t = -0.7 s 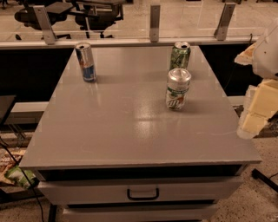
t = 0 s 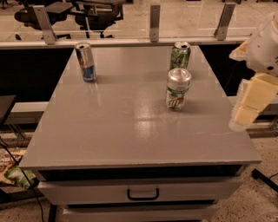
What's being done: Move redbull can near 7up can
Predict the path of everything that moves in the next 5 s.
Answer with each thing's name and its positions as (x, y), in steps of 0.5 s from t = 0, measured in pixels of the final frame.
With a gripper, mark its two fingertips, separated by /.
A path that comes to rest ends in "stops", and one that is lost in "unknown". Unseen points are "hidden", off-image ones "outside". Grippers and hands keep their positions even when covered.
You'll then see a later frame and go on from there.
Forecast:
robot gripper: (237, 127)/(241, 88) (199, 96)/(206, 67) (162, 75)/(170, 53) (130, 63)/(138, 46) (105, 61)/(113, 45) (91, 63)/(101, 46) (77, 64)/(89, 48) (72, 65)/(84, 49) (71, 63)/(85, 49) (74, 60)/(86, 49) (80, 57)/(91, 48)

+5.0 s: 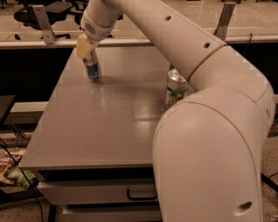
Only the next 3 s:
blue and silver Red Bull can: (90, 60) (107, 60) (123, 65) (138, 70) (145, 74) (149, 78) (153, 81)
robot gripper: (80, 57)/(91, 48) (98, 56)/(106, 46) (116, 59)/(123, 50) (131, 65)/(137, 55) (139, 69)/(145, 58) (143, 72)/(149, 62) (147, 75)/(152, 65)

